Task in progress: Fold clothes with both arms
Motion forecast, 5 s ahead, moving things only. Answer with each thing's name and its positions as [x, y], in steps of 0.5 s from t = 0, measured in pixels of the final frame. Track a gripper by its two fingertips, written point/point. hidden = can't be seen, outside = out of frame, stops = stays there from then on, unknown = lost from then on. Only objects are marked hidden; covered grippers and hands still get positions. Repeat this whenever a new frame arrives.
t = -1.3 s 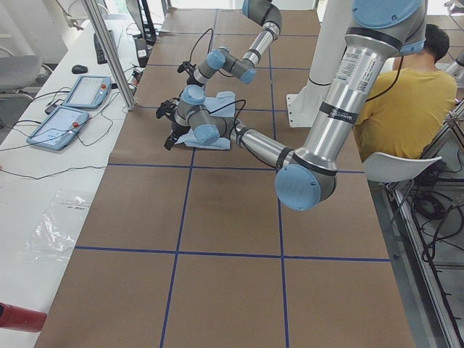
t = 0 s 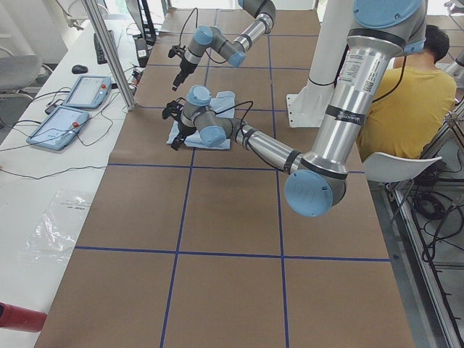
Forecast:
robot's left gripper: [176, 149]/[187, 136] [179, 161]/[193, 148] [165, 185]/[184, 172] [177, 224]/[193, 205] [187, 244]/[201, 222] [202, 244]/[212, 220] [206, 245]/[216, 221] [209, 247]/[218, 222] [210, 249]/[219, 224] [211, 251]/[220, 226] [212, 253]/[220, 227]
robot's right gripper: [174, 89]/[181, 82] [184, 57]/[188, 48] [198, 24]/[198, 16] [221, 6]/outside [237, 4]/outside stops

